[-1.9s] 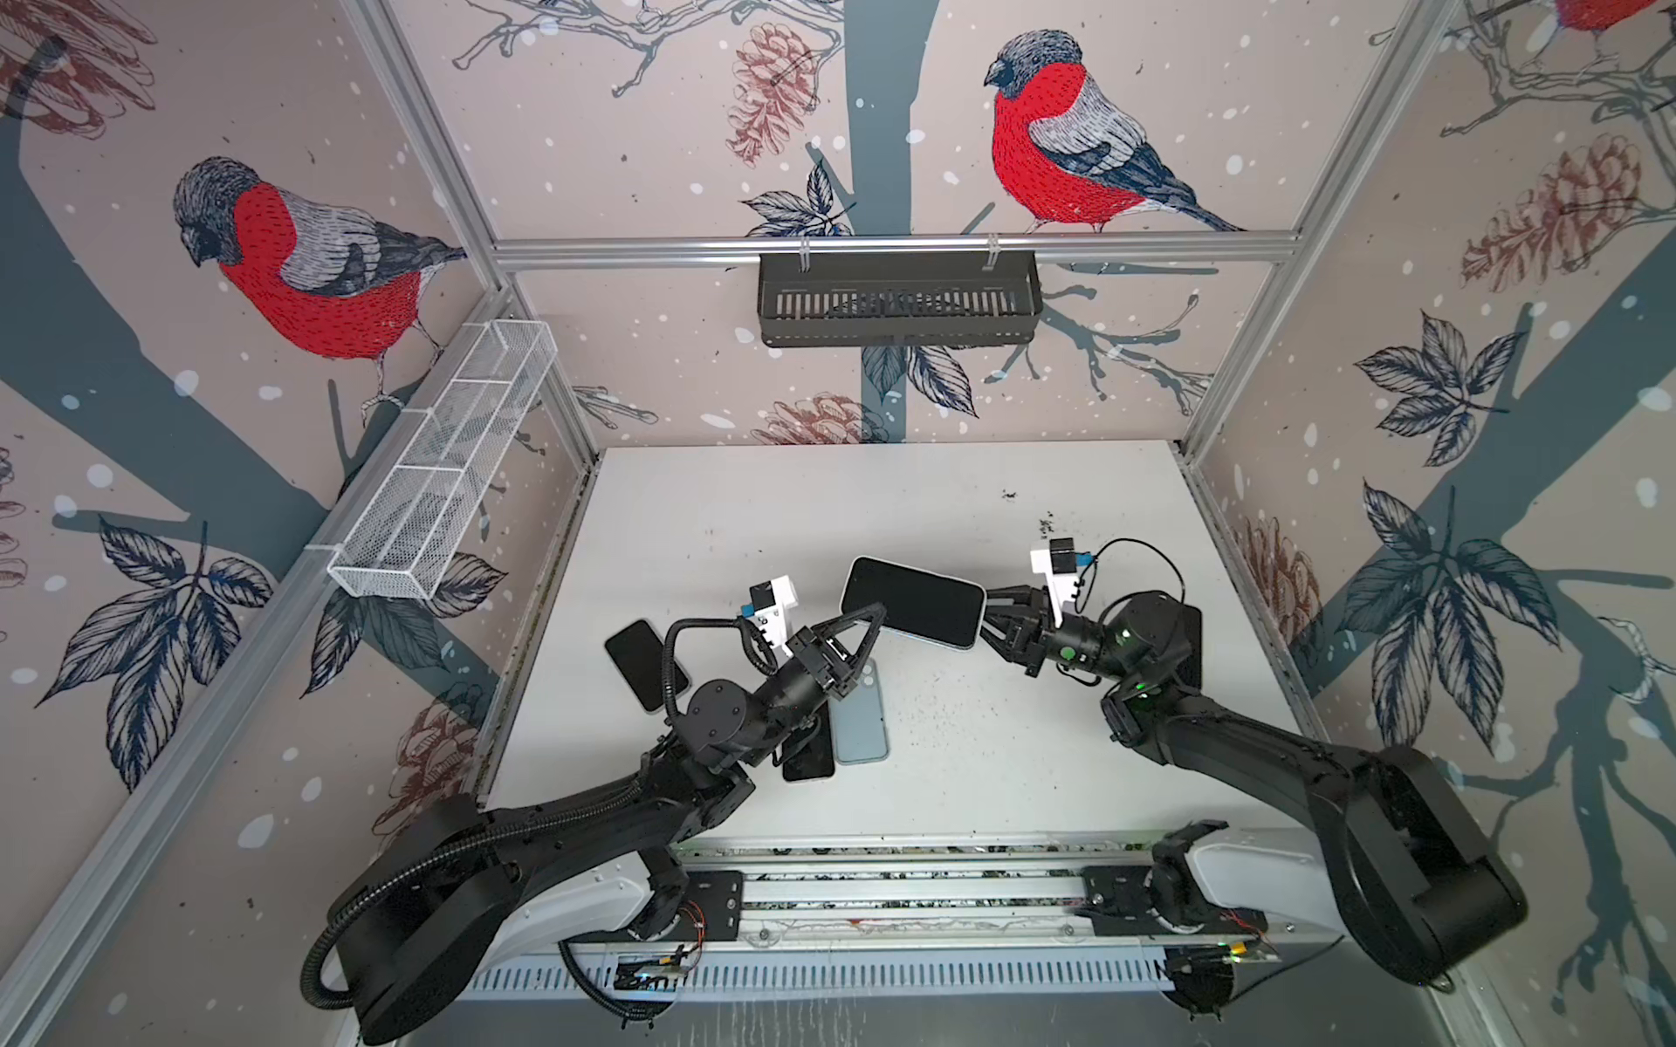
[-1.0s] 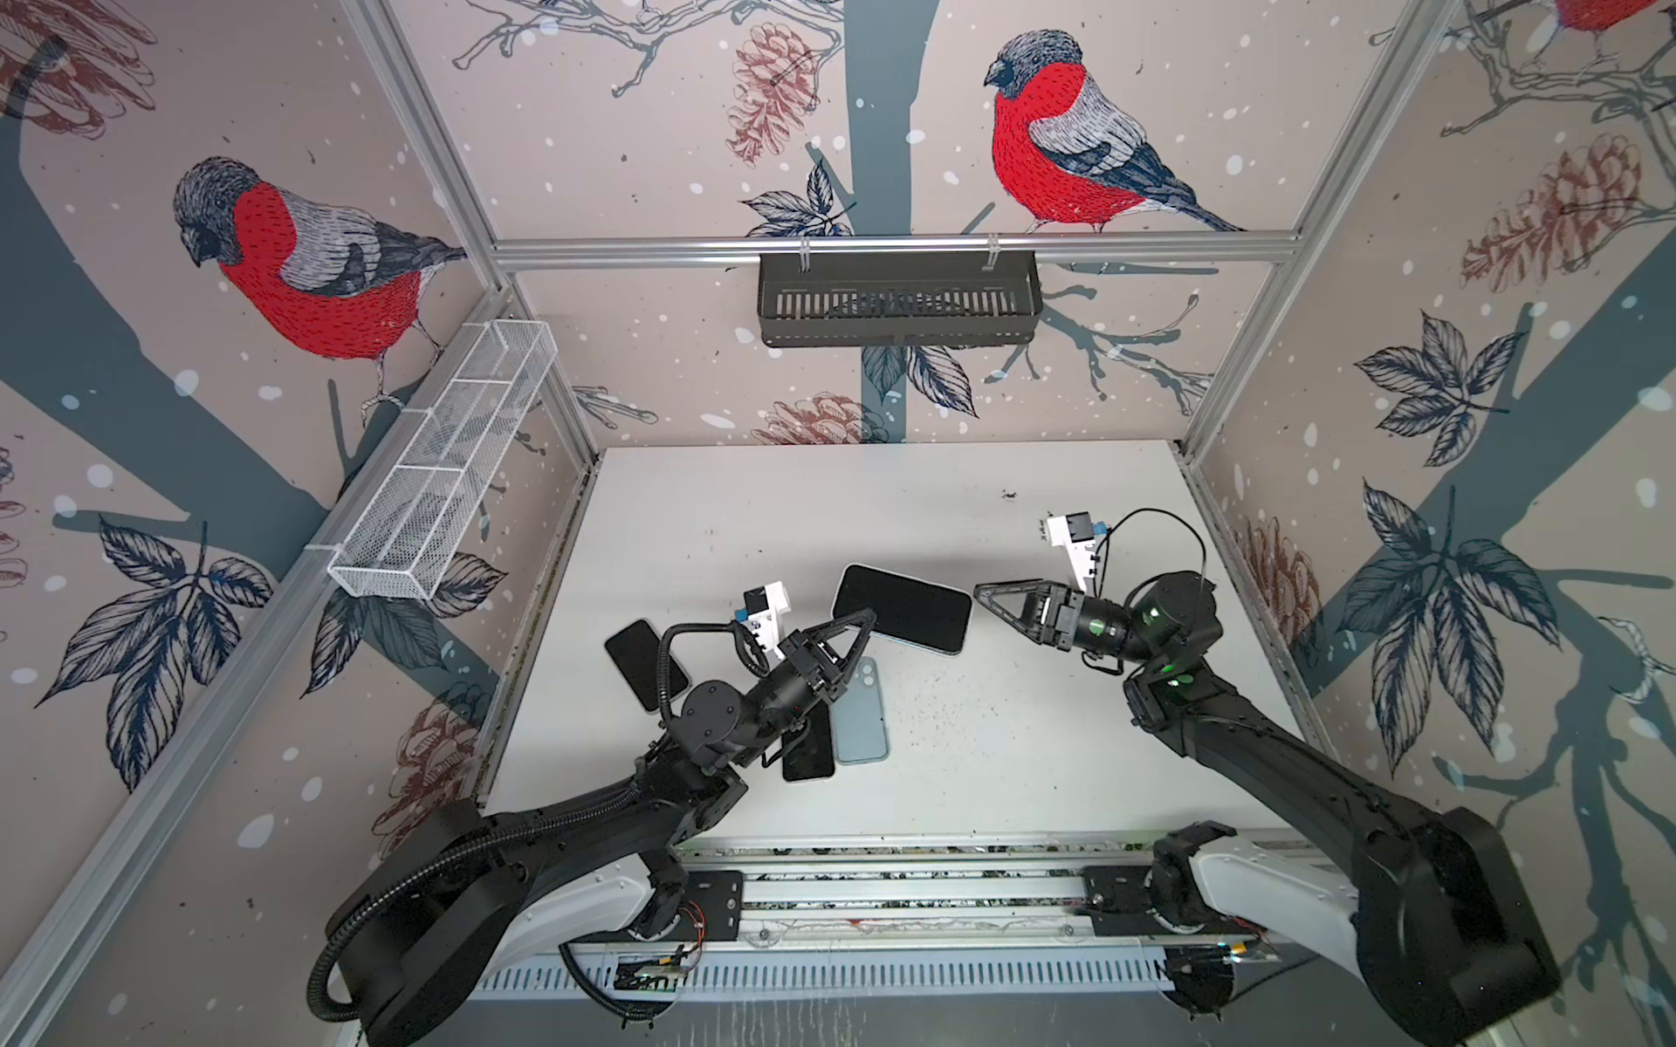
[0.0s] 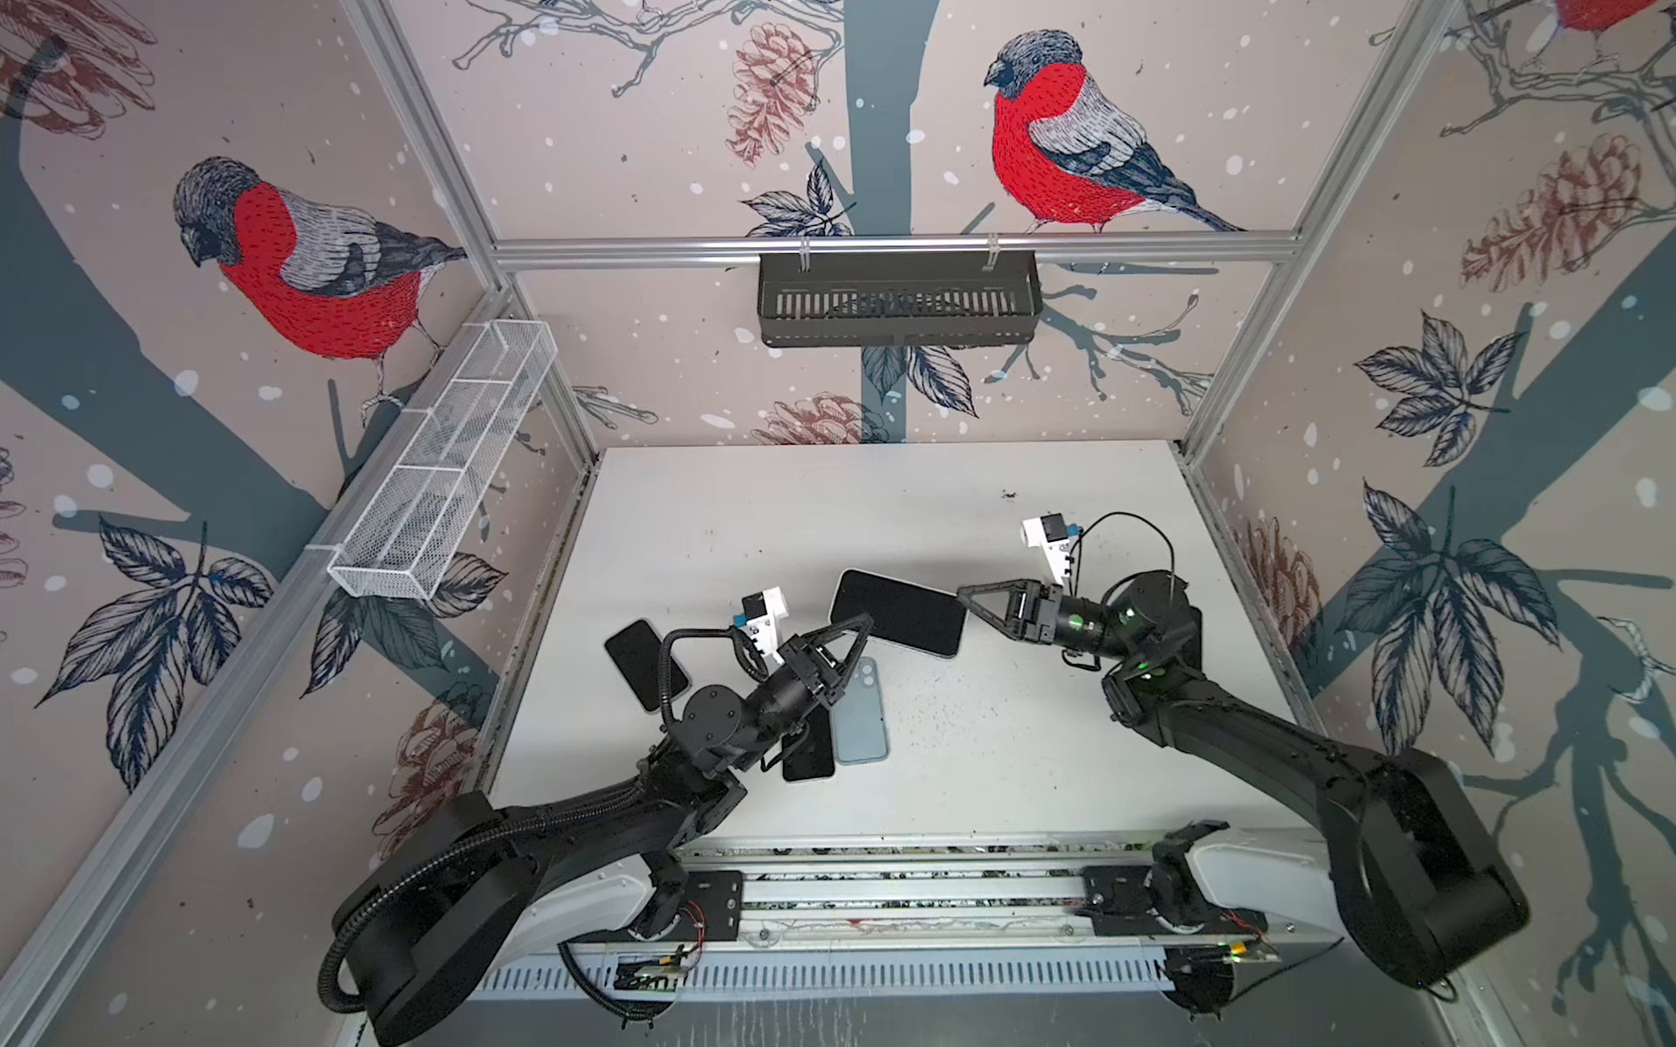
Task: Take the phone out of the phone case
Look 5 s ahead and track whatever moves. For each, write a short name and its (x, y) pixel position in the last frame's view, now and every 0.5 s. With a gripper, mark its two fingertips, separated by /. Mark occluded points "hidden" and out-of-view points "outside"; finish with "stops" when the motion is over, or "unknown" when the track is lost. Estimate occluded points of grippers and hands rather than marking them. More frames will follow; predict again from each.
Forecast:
black phone: (898, 612) (898, 605) (904, 589) (909, 552) (924, 513) (936, 499) (940, 506) (940, 513) (940, 517) (945, 531) (962, 556)
light blue phone case: (898, 612) (898, 605) (904, 589) (909, 552) (924, 513) (936, 499) (940, 506) (940, 513) (940, 517) (945, 531) (962, 556)
left gripper: (867, 618)/(867, 628) (867, 615)/(867, 626) (875, 599)/(875, 612) (883, 573)/(883, 586) (898, 534)/(896, 549) (907, 518)/(906, 534) (909, 523)/(909, 537) (909, 528)/(909, 542) (909, 532)/(909, 545) (915, 543)/(913, 556) (930, 556)/(924, 571)
right gripper: (956, 589)/(961, 599) (959, 581)/(964, 592) (961, 558)/(969, 573) (964, 513)/(974, 531) (996, 448)/(991, 464) (1021, 442)/(1007, 458) (1020, 474)/(1010, 490) (1011, 494)/(1007, 510) (1007, 506)/(1006, 521) (1010, 523)/(1009, 539) (1026, 550)/(1022, 566)

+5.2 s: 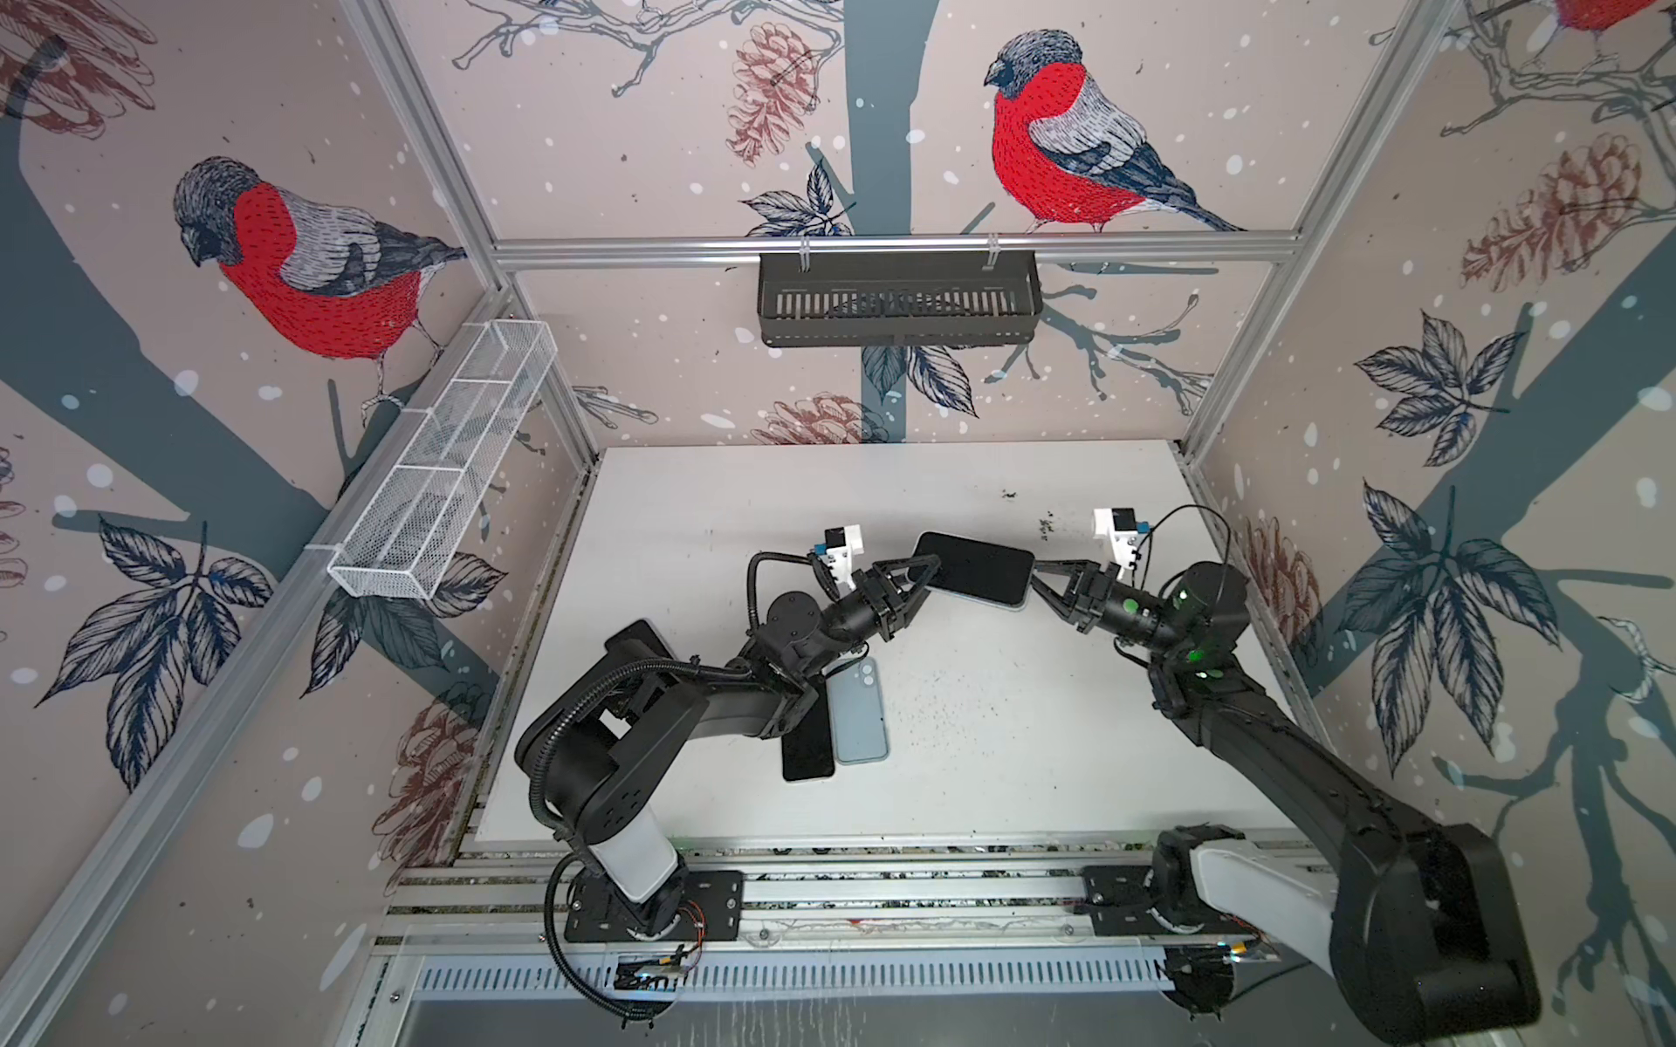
black phone: (972, 568) (993, 605) (1018, 617) (1026, 627) (1038, 645) (1050, 664) (1046, 665) hidden (938, 674) (916, 692) (912, 696)
light blue phone case: (972, 568) (993, 605) (1018, 617) (1026, 627) (1038, 645) (1050, 664) hidden hidden (1019, 648) (1006, 650) (984, 682)
left gripper: (938, 560)/(930, 576) (942, 577)/(931, 598) (961, 576)/(949, 601) (1018, 555)/(1000, 593) (1053, 594)/(1036, 627) (1088, 633)/(1072, 661) (1099, 645)/(1081, 672) (1066, 656)/(1048, 677) (965, 690)/(944, 697) (924, 704)/(902, 710) (909, 691)/(884, 703)
right gripper: (1034, 563)/(1029, 578) (1049, 607)/(1044, 622) (1067, 617)/(1064, 632) (1075, 625)/(1070, 641) (1083, 636)/(1075, 653) (1091, 647)/(1080, 665) (1088, 653)/(1077, 670) (1085, 658)/(1075, 674) (1072, 661)/(1065, 677) (1049, 660)/(1047, 677) (1015, 675)/(1021, 697)

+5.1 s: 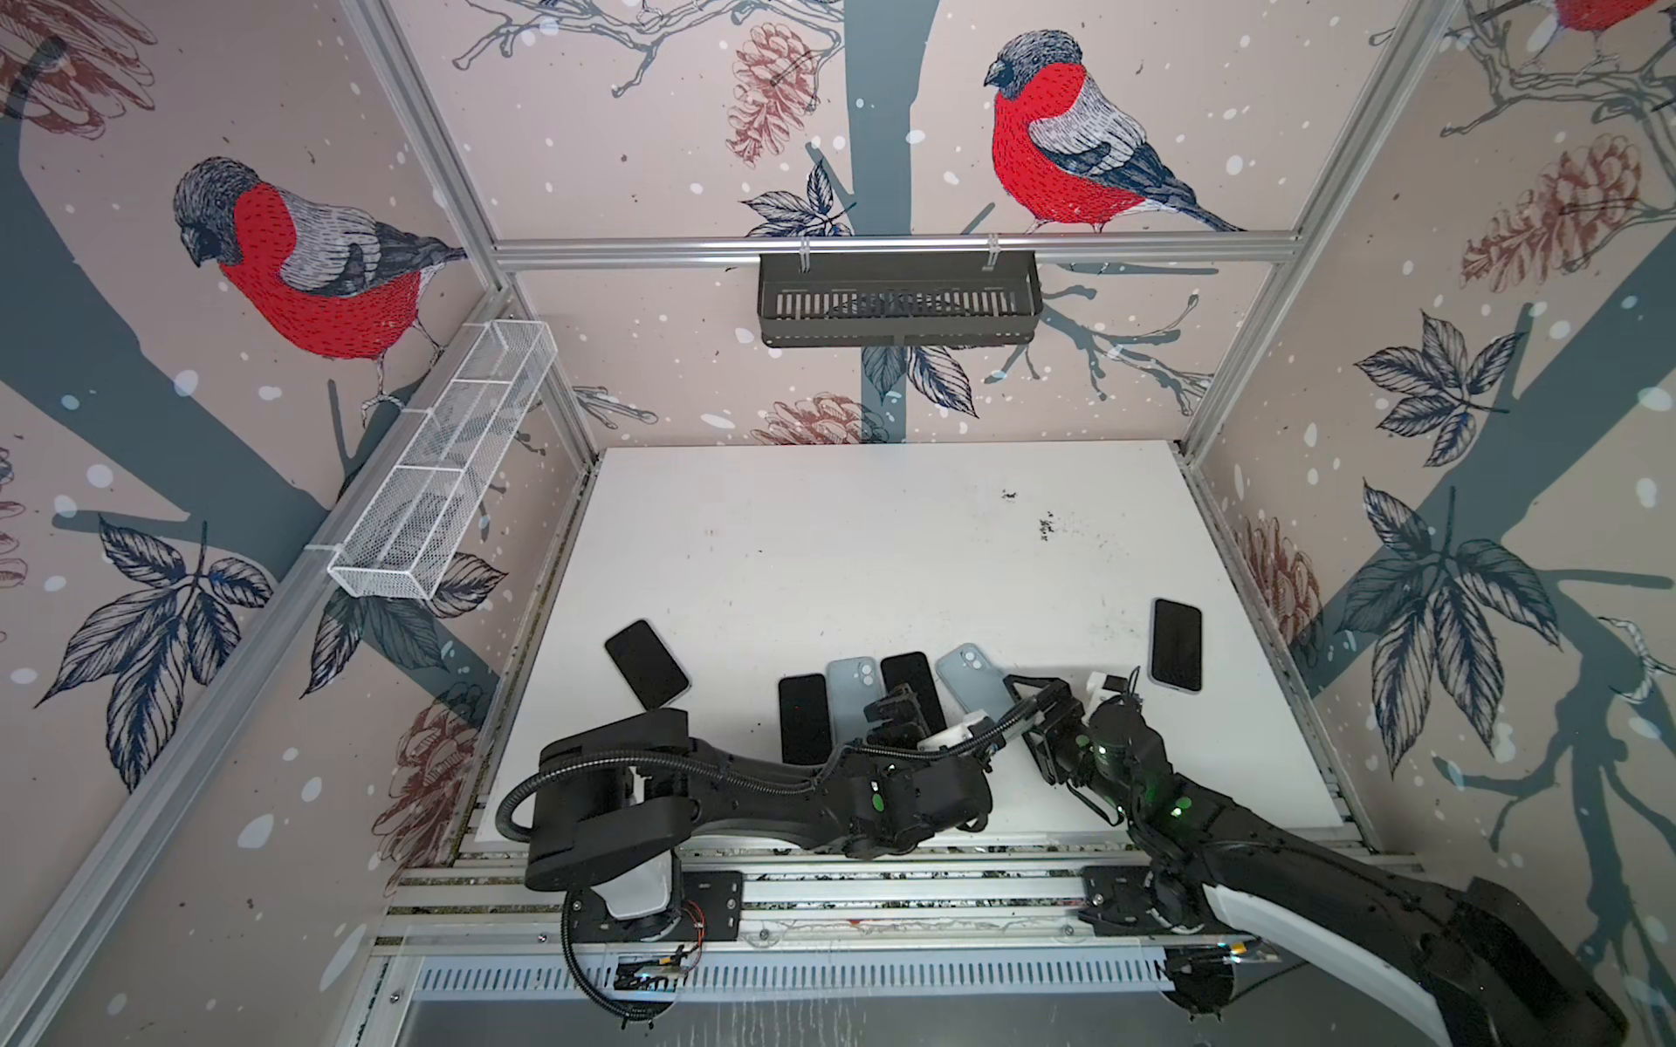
black phone in pale case: (647, 662) (647, 662) (647, 662) (647, 662) (647, 662) hidden (647, 665) (669, 667) (690, 657) (714, 639) (830, 589)
left gripper: (906, 688)/(880, 701) (914, 697)/(895, 708) (894, 692)/(885, 715) (827, 669)/(825, 704) (744, 650)/(733, 676) (682, 642)/(661, 669) (670, 636)/(649, 665) (681, 632)/(663, 658) (696, 620)/(680, 647) (718, 606)/(704, 632) (804, 578)/(782, 611)
right gripper: (1008, 678)/(1016, 701) (1012, 675)/(1014, 698) (992, 680)/(991, 700) (957, 683)/(956, 699) (937, 667)/(940, 685) (894, 661)/(899, 679) (838, 657)/(848, 675) (812, 644)/(825, 660) (752, 658)/(765, 672) (739, 650)/(752, 668) (841, 609)/(852, 628)

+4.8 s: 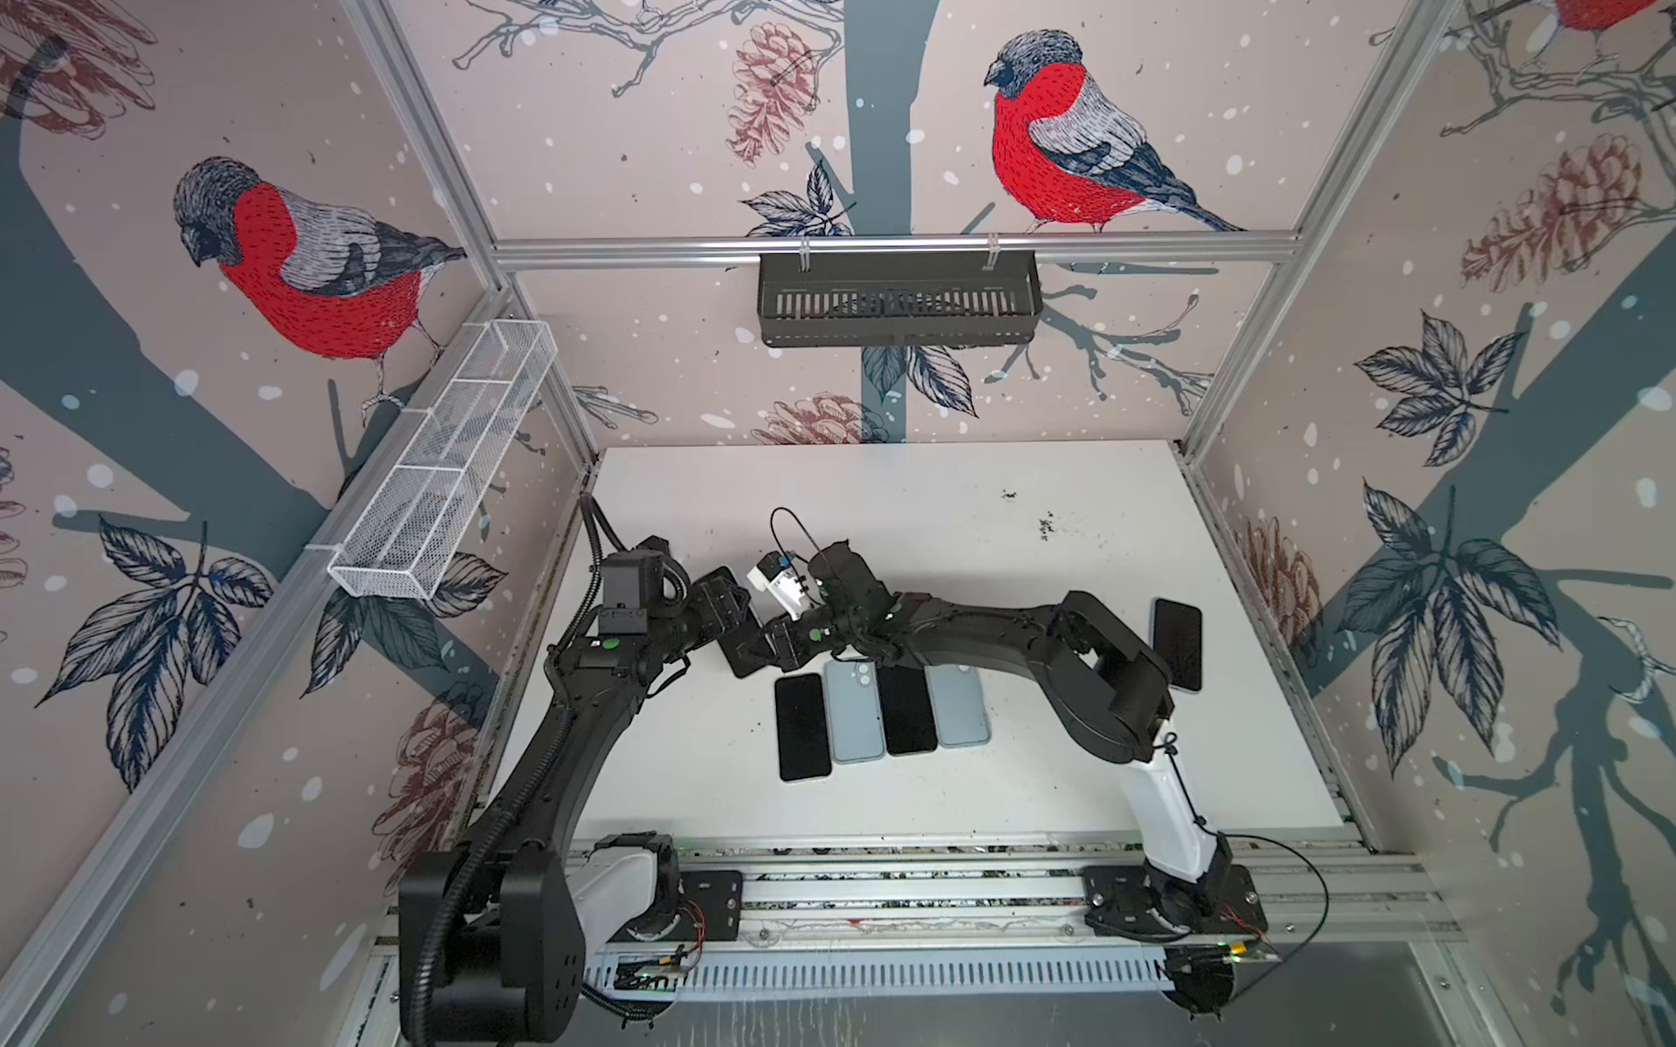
black phone in pale case: (733, 623) (974, 539) (969, 567) (964, 590) (959, 605) (955, 577) (950, 506) (946, 487) stops
left gripper: (733, 597)/(723, 623) (911, 550)/(870, 594) (931, 556)/(912, 588) (945, 566)/(939, 586) (946, 579)/(938, 589) (938, 555)/(930, 566) (912, 502)/(904, 516) (901, 487)/(896, 503) stops
right gripper: (754, 636)/(767, 657) (972, 568)/(979, 584) (965, 596)/(973, 610) (958, 618)/(967, 631) (951, 631)/(962, 642) (988, 568)/(967, 606) (1007, 556)/(998, 574) (1010, 543)/(1004, 553) stops

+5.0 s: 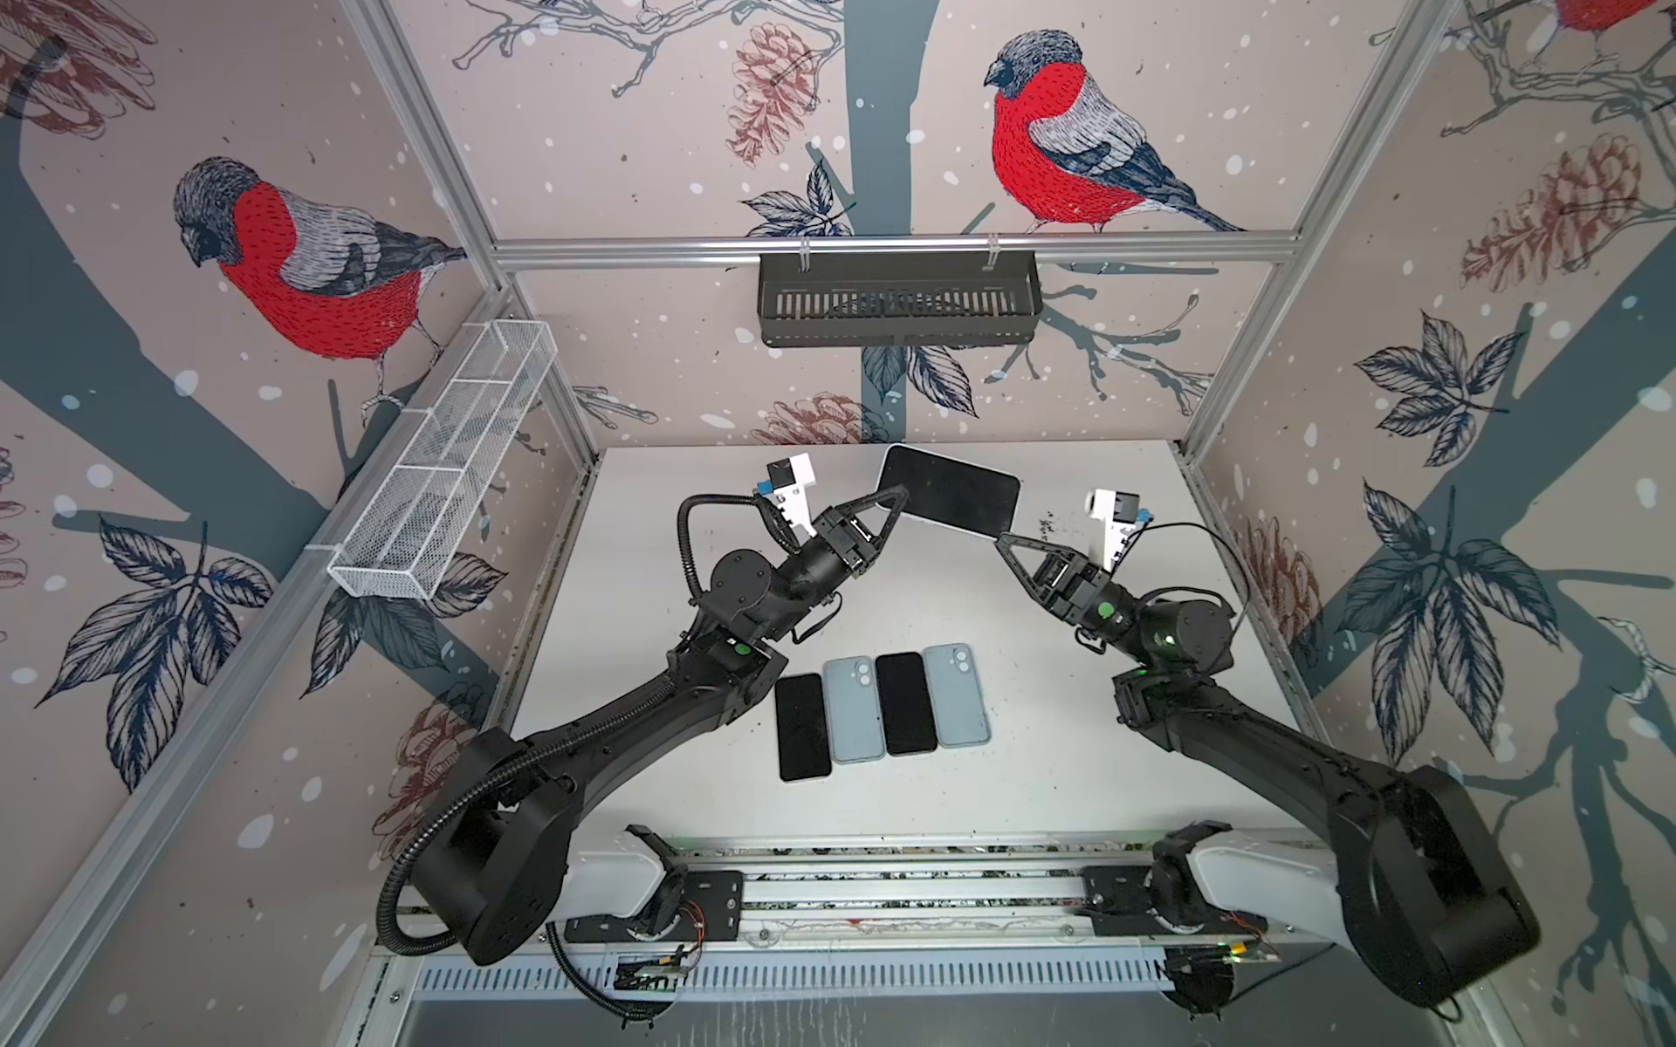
black phone in pale case: (948, 492) (948, 495) (940, 485) (962, 508) (934, 511) (931, 516) (929, 517) (927, 515) (926, 506) (914, 510) (901, 503)
left gripper: (904, 489)/(898, 505) (906, 492)/(898, 508) (896, 480)/(890, 496) (915, 498)/(908, 514) (890, 501)/(884, 517) (887, 507)/(880, 523) (884, 509)/(876, 525) (883, 502)/(875, 519) (881, 492)/(875, 509) (872, 492)/(864, 510) (880, 471)/(870, 484)
right gripper: (1003, 534)/(995, 544) (1003, 539)/(995, 550) (991, 533)/(983, 544) (1003, 542)/(984, 558) (1010, 546)/(990, 571) (991, 557)/(975, 572) (975, 564)/(964, 574) (966, 567)/(957, 577) (965, 560)/(955, 569) (1024, 542)/(993, 573) (1034, 513)/(1000, 550)

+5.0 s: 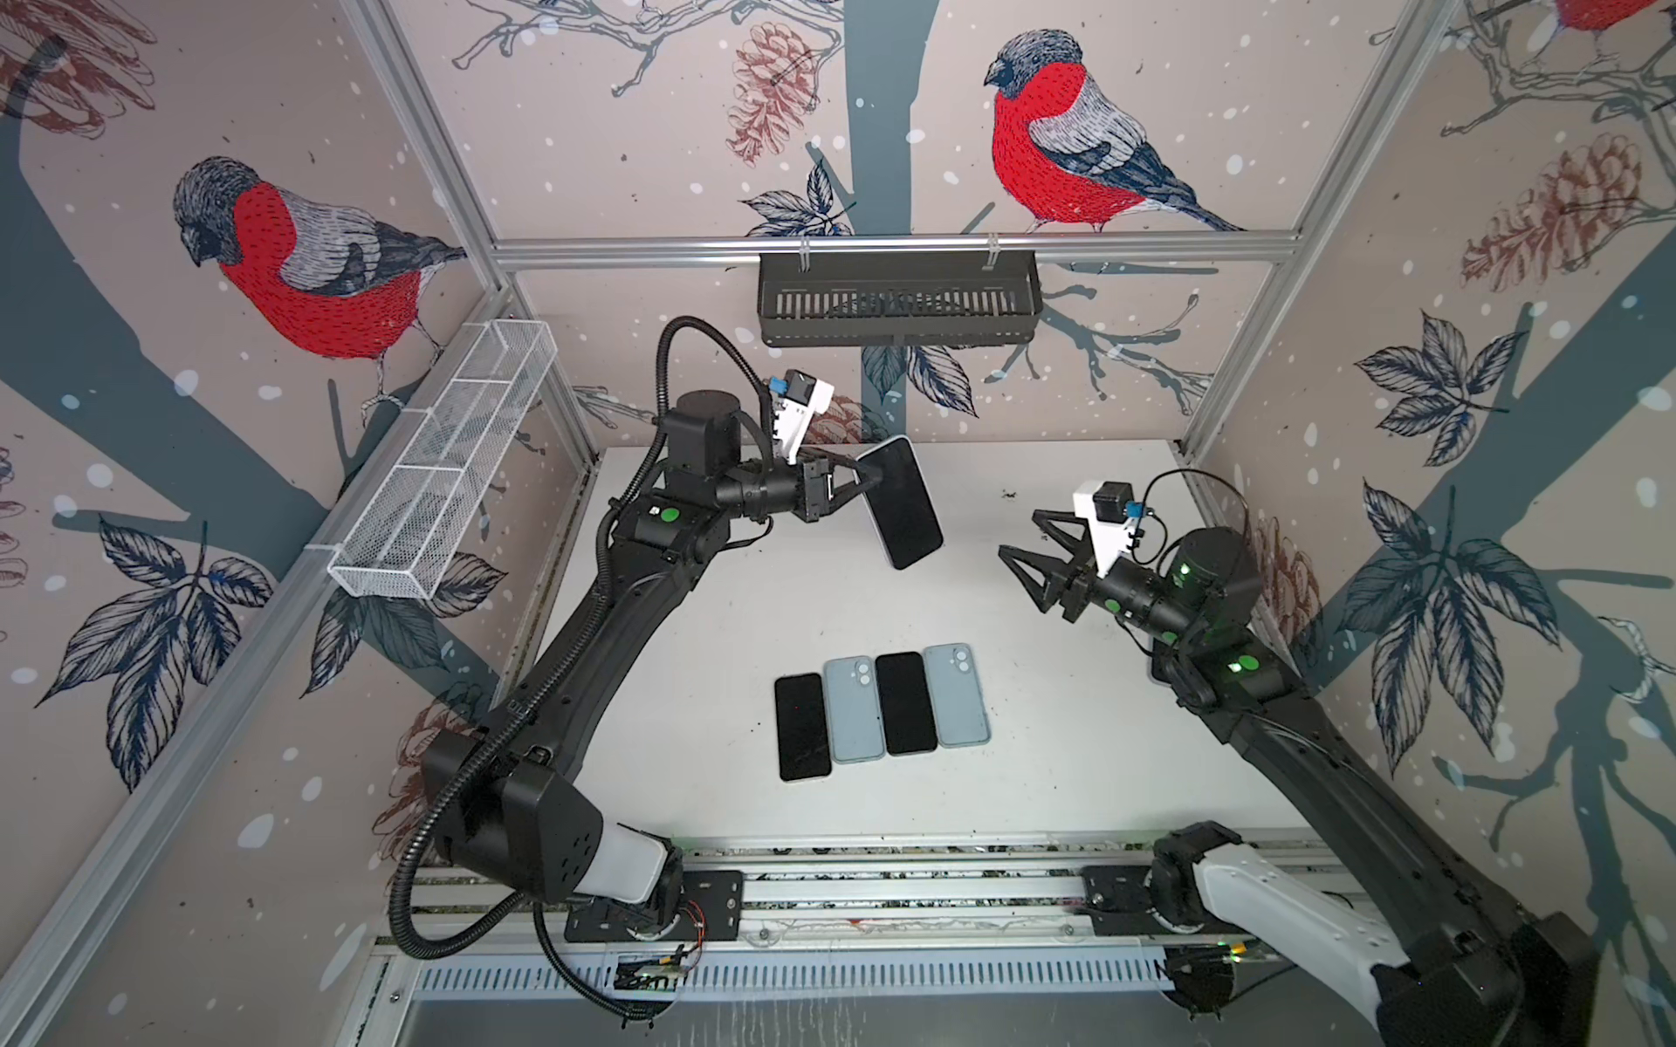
black phone in pale case: (901, 503) (901, 575) (903, 611) (907, 619) (909, 623) (907, 626) (904, 627) (904, 619) (902, 574) (898, 544) (917, 555)
left gripper: (880, 471)/(870, 484) (888, 544)/(878, 552) (890, 583)/(880, 591) (894, 591)/(884, 599) (896, 593)/(885, 601) (896, 596)/(885, 604) (901, 590)/(887, 598) (899, 575)/(886, 585) (885, 532)/(874, 542) (867, 508)/(859, 521) (877, 521)/(867, 539)
right gripper: (1034, 513)/(1000, 550) (979, 559)/(961, 599) (949, 618)/(940, 664) (943, 633)/(936, 674) (941, 633)/(934, 671) (938, 633)/(932, 670) (927, 644)/(924, 674) (934, 644)/(930, 666) (992, 605)/(970, 623) (1013, 586)/(1003, 594) (1011, 618)/(1003, 628)

